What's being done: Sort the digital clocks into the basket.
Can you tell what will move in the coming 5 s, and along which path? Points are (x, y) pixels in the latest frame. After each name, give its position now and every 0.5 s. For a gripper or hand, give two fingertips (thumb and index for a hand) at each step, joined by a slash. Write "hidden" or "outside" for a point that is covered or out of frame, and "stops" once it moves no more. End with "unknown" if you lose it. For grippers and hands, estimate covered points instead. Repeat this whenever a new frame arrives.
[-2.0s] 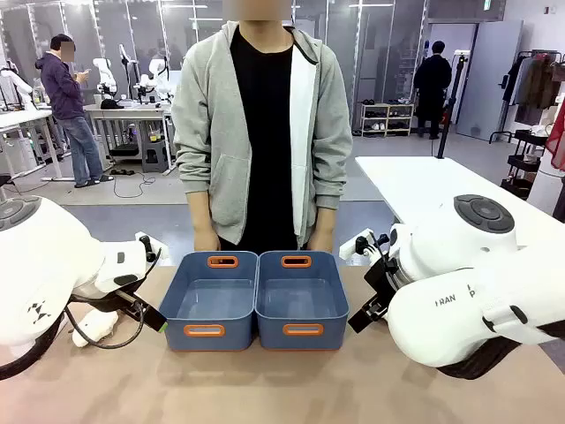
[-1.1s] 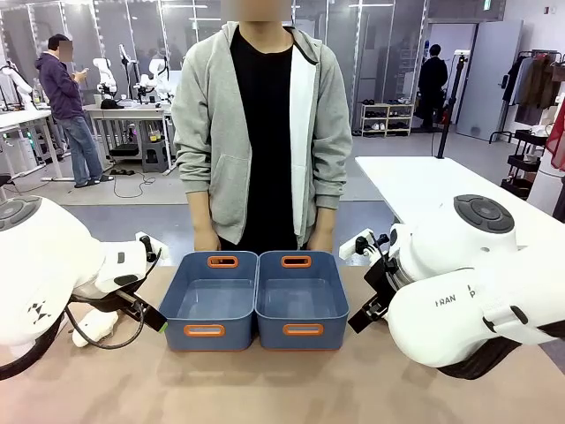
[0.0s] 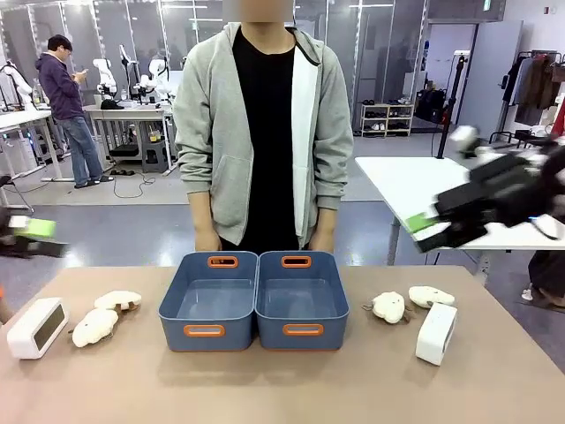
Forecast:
white cloud plush toy: (431, 298) (431, 298) (431, 298) (431, 298) (416, 278) (365, 232) (230, 256) (221, 300) stops
hand on the left: (219, 256)/(212, 264) (224, 256)/(217, 264) (231, 251)/(223, 260) (242, 247)/(235, 254) (248, 246)/(241, 254) (249, 248)/(242, 256) (230, 251)/(222, 258) (203, 251)/(196, 259) (208, 259)/(201, 267) (214, 267)/(206, 276) (234, 260)/(226, 267)
hand on the right: (310, 254)/(317, 263) (314, 254)/(321, 262) (351, 246)/(357, 252) (405, 283)/(428, 290) (400, 275)/(416, 290) (357, 231)/(363, 249) (217, 246)/(217, 266) (199, 259)/(200, 280) (264, 246)/(267, 260) (330, 233)/(333, 240) (336, 254)/(342, 260)
robot's left gripper: (66, 236)/(75, 251) outside outside outside outside outside outside outside outside outside (45, 307)/(5, 308)
robot's right gripper: (409, 250)/(396, 232) (530, 264)/(532, 228) outside outside stops

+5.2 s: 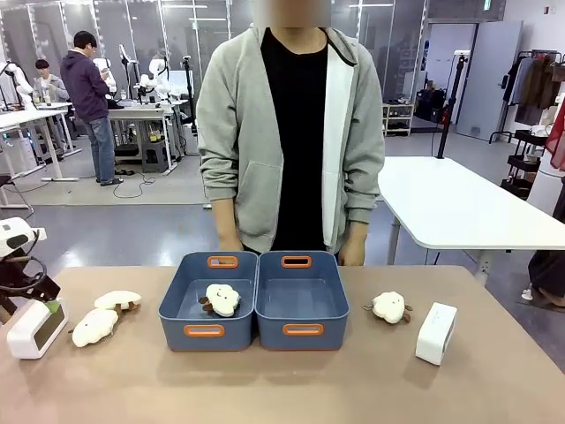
white digital clock: (38, 328) (38, 328) (34, 329) (30, 330) (30, 330) (18, 317) (22, 283) (89, 241) (168, 238) (233, 259) (287, 278)
white cloud plush toy: (118, 301) (118, 301) (132, 289) (152, 268) (200, 284) (215, 310) stops
hand on the left: (242, 257)/(234, 264) (215, 246)/(203, 249) (180, 265)/(164, 271) (162, 266)/(142, 277) (220, 274)/(204, 293) (240, 260)/(230, 275) (226, 246)/(218, 255) (216, 256)/(208, 264) (223, 255)/(215, 263) (237, 251)/(230, 259) (247, 249)/(239, 256)
hand on the right: (339, 262)/(346, 268) (341, 263)/(348, 269) (330, 261)/(337, 268) (322, 260)/(329, 267) (332, 259)/(339, 267) (346, 259)/(352, 266) (335, 258)/(344, 265) (328, 256)/(337, 264) (332, 257)/(340, 265) (336, 259)/(343, 266) (338, 260)/(345, 267)
robot's left gripper: (53, 311)/(14, 312) (45, 333)/(29, 334) (38, 334)/(30, 334) (45, 333)/(22, 334) (45, 333)/(22, 334) (37, 325)/(14, 326) (30, 286)/(7, 285) (97, 252)/(80, 246) (229, 232)/(212, 226) (285, 269)/(267, 264) (299, 277)/(279, 275)

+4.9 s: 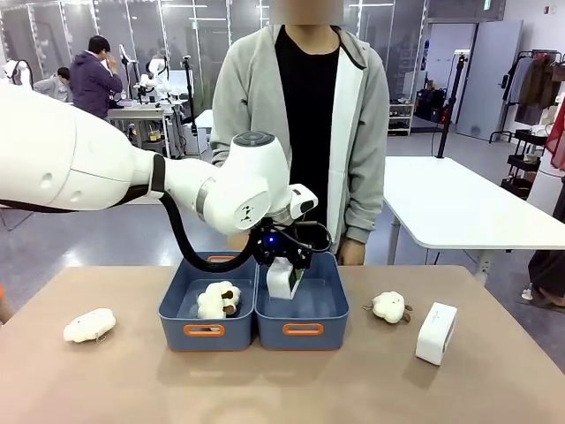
white digital clock: (285, 276) (293, 285) (301, 295) (306, 301) stops
white cloud plush toy: (389, 307) (389, 307) (389, 307) (389, 307) (389, 307) (389, 308) (382, 304) (349, 286) (284, 289) (219, 292) (226, 291)
hand on the left: (249, 248)/(241, 255) (239, 250)/(232, 258) (230, 252)/(223, 260) (222, 254)/(215, 262) (223, 254)/(215, 262) (228, 253)/(221, 261) (231, 249)/(224, 257) (234, 247)/(227, 255) (228, 247)/(220, 255) (221, 247)/(214, 254) (208, 252)/(201, 261)
hand on the right: (339, 261)/(346, 267) (333, 260)/(341, 266) (327, 259)/(337, 266) (324, 258)/(334, 266) (339, 254)/(349, 262) (359, 258)/(371, 267) (362, 296)/(377, 307) (337, 281)/(347, 291) (271, 284)/(274, 297) (205, 288)/(201, 303) (205, 241)/(210, 254)
robot's left gripper: (300, 276)/(281, 273) (302, 276)/(273, 274) (294, 266)/(258, 264) (266, 265)/(229, 266) (201, 233)/(171, 248) (63, 208)/(50, 234) outside outside outside stops
robot's right gripper: outside outside outside outside outside outside outside outside outside outside (532, 271)/(484, 250)

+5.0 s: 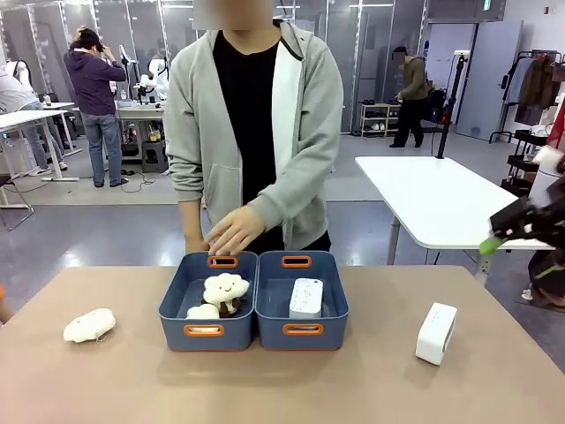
white digital clock: (436, 333) (436, 333) (436, 333) (436, 333) (436, 333) (437, 333) (438, 333) (408, 279) (353, 276) (429, 247) (546, 251)
white cloud plush toy: (90, 325) (90, 325) (90, 325) (90, 325) (90, 325) (95, 322) (109, 315) (132, 277) (213, 256) (235, 303) (236, 304)
hand on the left: (208, 252)/(201, 261) (213, 267)/(205, 275) (212, 268)/(204, 276) (212, 264)/(201, 272) (156, 279)/(129, 287) (124, 295)/(94, 303) (129, 311)/(113, 319) (147, 278)/(135, 288) (229, 248)/(223, 264) (259, 281)/(248, 302) (257, 254)/(242, 279)
hand on the right: (205, 241)/(210, 254) (314, 248)/(320, 256) (338, 248)/(343, 255) (335, 261)/(343, 268) (331, 261)/(339, 268) (325, 260)/(332, 267) (313, 259)/(320, 267) (314, 260)/(321, 267) (322, 259)/(330, 266) (329, 258)/(337, 265) (341, 259)/(347, 266)
robot's right gripper: (532, 271)/(484, 250) (507, 302)/(457, 283) (503, 300)/(455, 280) (486, 315)/(440, 293) (471, 331)/(429, 310) (444, 342)/(432, 337) (439, 336)/(438, 336) (411, 289)/(392, 276) (352, 285)/(335, 270) (415, 255)/(403, 234) (533, 255)/(531, 229)

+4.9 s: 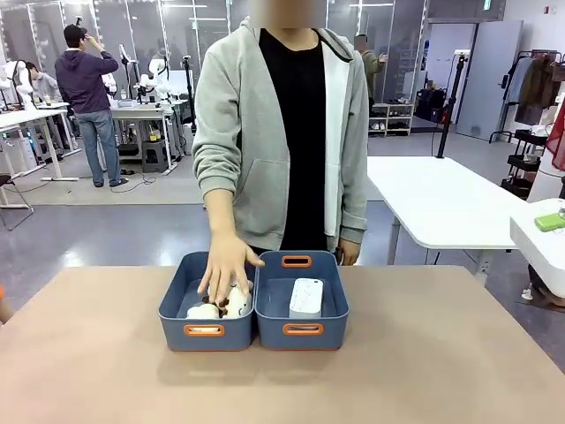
white digital clock: (556, 247) (500, 261) (412, 257) (319, 270) (299, 279) (289, 288) (280, 298) stops
hand on the left: (264, 264)/(246, 295) (231, 231)/(224, 238) (212, 255)/(204, 263) (217, 255)/(209, 263) (223, 253)/(215, 261) (239, 252)/(232, 260) (245, 251)/(237, 260) (219, 253)/(211, 261) (215, 253)/(207, 261) (219, 254)/(211, 261) (222, 253)/(214, 261)
hand on the right: (338, 259)/(344, 266) (346, 257)/(352, 264) (331, 251)/(337, 258) (322, 250)/(329, 258) (326, 255)/(332, 262) (336, 260)/(343, 267) (343, 263)/(350, 269) (324, 261)/(331, 268) (315, 258)/(322, 266) (318, 259)/(325, 267) (321, 260)/(328, 268)
robot's right gripper: (536, 253)/(534, 226) (484, 263)/(476, 240) (393, 260)/(379, 243) (315, 274)/(298, 262) (300, 284)/(285, 273) (305, 286)/(278, 266) (307, 282)/(278, 260) (310, 281)/(281, 259) (309, 281)/(280, 259) (309, 280)/(280, 258) (336, 253)/(306, 227)

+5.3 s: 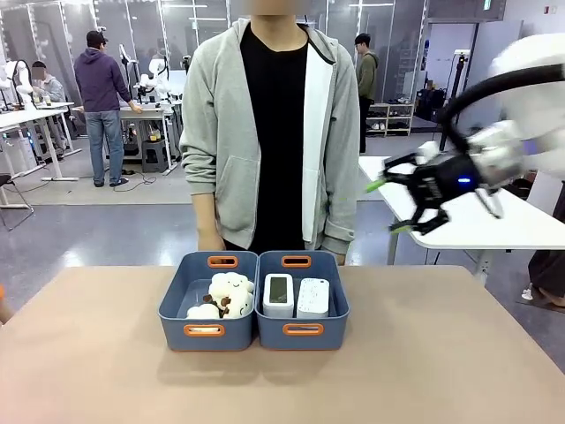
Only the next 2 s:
robot's right gripper: (384, 231)/(363, 193) (482, 245)/(482, 198) (514, 269)/(517, 220) stops

